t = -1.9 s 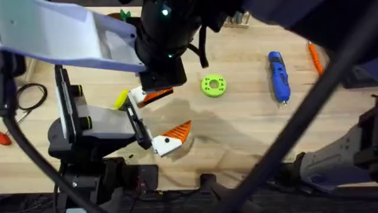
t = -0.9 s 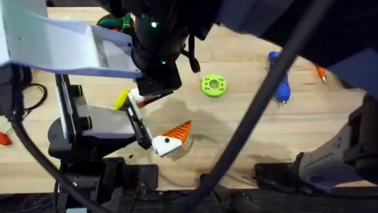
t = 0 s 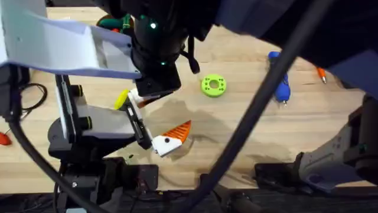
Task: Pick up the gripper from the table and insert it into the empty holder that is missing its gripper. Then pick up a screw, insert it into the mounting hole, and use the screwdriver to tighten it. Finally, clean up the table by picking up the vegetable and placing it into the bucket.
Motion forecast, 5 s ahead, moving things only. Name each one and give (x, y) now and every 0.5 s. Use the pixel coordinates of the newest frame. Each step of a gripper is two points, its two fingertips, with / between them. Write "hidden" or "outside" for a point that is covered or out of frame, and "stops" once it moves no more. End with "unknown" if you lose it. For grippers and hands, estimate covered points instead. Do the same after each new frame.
robot's left gripper: (174, 92)/(191, 121) (174, 92)/(191, 121) (174, 92)/(191, 121) (174, 92)/(191, 121) (174, 92)/(191, 121) (175, 93)/(191, 121) (175, 93)/(192, 122) (175, 93)/(192, 122) (175, 93)/(192, 122) (175, 93)/(192, 122) (178, 99)/(188, 116)
robot's right gripper: (144, 85)/(144, 85) (144, 88)/(144, 88) (145, 89)/(145, 89) (145, 89)/(145, 89) (145, 90)/(145, 90) (146, 91)/(146, 91) (149, 102)/(144, 76) (141, 94)/(148, 61) (178, 76)/(200, 47) (244, 78)/(279, 58) (259, 87)/(292, 81)

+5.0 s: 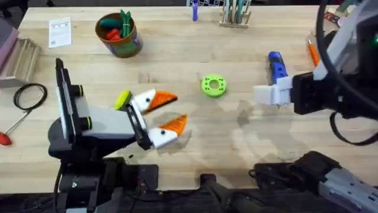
blue electric screwdriver: (279, 78) (279, 78) (279, 78) (279, 78) (279, 78) (279, 77) (278, 78) (291, 45) (281, 9) (240, 2) (200, 19)
small black screw: (148, 100) (152, 109) stops
robot's left gripper: (178, 99)/(188, 116) (183, 107)/(183, 107) stops
robot's right gripper: (259, 87)/(292, 81) (279, 71)/(313, 75) (278, 54)/(309, 55) (270, 70)/(296, 69) (267, 68)/(291, 68) (267, 70)/(287, 69) (277, 70)/(277, 70) (287, 31)/(287, 31) outside outside outside

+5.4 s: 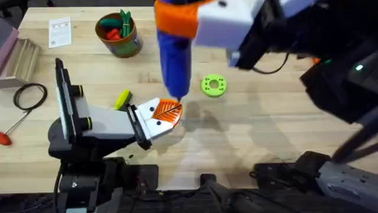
blue electric screwdriver: (173, 39) (143, 43) (126, 47) (121, 51) (121, 53) (121, 55) (121, 56) (121, 56) (119, 51) (120, 52) (121, 54)
robot's right gripper: outside (119, 21)/(119, 21) (108, 44)/(108, 44) (108, 52)/(108, 52) (109, 53)/(109, 53) (109, 56)/(109, 56) (109, 58)/(109, 58) (109, 60)/(109, 60) (106, 53)/(106, 53) (108, 55)/(108, 55) (111, 56)/(111, 56)

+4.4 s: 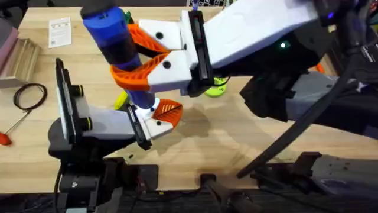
blue electric screwdriver: (120, 52) (121, 53) (122, 55) (122, 55) (122, 55) (122, 55) (122, 54) (122, 54) (123, 56) (122, 42) (153, 33)
robot's right gripper: (107, 55)/(107, 55) (111, 57)/(111, 57) (110, 57)/(110, 57) (109, 54)/(109, 54) (110, 57)/(110, 57) (110, 57)/(110, 57) (110, 56)/(110, 56) (109, 54)/(109, 54) (111, 57)/(111, 57) (104, 39)/(104, 39) (117, 13)/(117, 13)

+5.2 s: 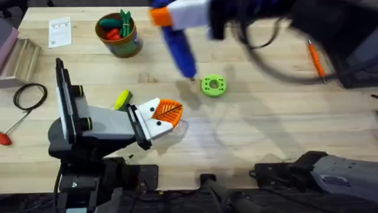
blue electric screwdriver: (174, 34) (259, 46) (258, 69) (258, 74) stops
yellow and green toy corn: (123, 101) (123, 101) (123, 101) (123, 101) (123, 101) (123, 101) (123, 101) (123, 101) (123, 101) (118, 91) (110, 75)
small black screw: (152, 109) (152, 109) (152, 109) (152, 109) (145, 93) (102, 71) hidden hidden hidden hidden hidden
robot's left gripper: (183, 107)/(183, 107) (183, 107)/(183, 107) (183, 107)/(183, 107) (183, 107)/(183, 107) (175, 92)/(191, 122) (136, 61)/(169, 82) (110, 42)/(145, 50) (91, 56)/(127, 63) (105, 86)/(131, 91) (112, 96)/(135, 101) (123, 96)/(123, 96)
robot's right gripper: (154, 6)/(154, 6) (245, 37)/(245, 37) (245, 66)/(245, 66) (242, 80)/(248, 60) (250, 53)/(272, 32) (264, 57)/(296, 49) (260, 97)/(289, 93) stops

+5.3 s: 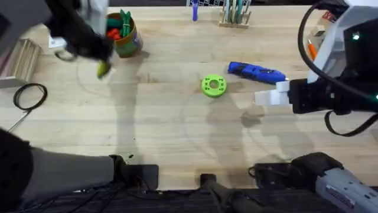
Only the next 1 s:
yellow and green toy corn: (105, 66) (103, 22) (116, 28)
robot's left gripper: (111, 61)/(111, 61) (106, 6)/(106, 6) (102, 14)/(129, 18)

